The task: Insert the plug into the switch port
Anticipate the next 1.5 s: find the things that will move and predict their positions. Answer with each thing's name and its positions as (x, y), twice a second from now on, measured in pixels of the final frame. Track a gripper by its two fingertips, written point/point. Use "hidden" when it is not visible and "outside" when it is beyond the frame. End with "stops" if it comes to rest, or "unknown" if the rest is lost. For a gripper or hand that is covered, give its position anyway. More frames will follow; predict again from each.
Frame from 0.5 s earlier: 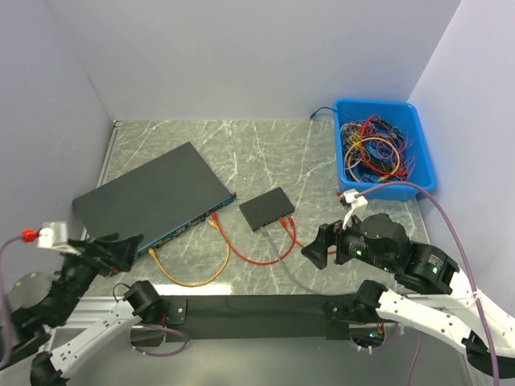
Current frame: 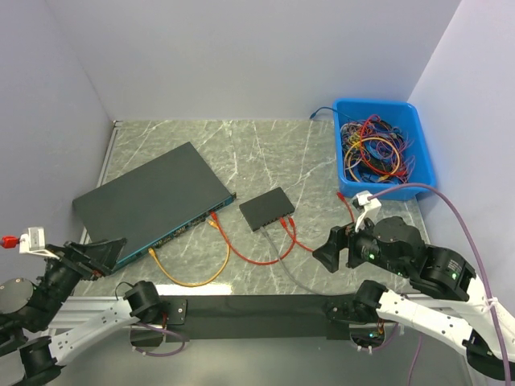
robot's right gripper: (313, 251)/(336, 241) (339, 241)/(364, 232) (336, 255)/(359, 242) (333, 258)/(356, 244)

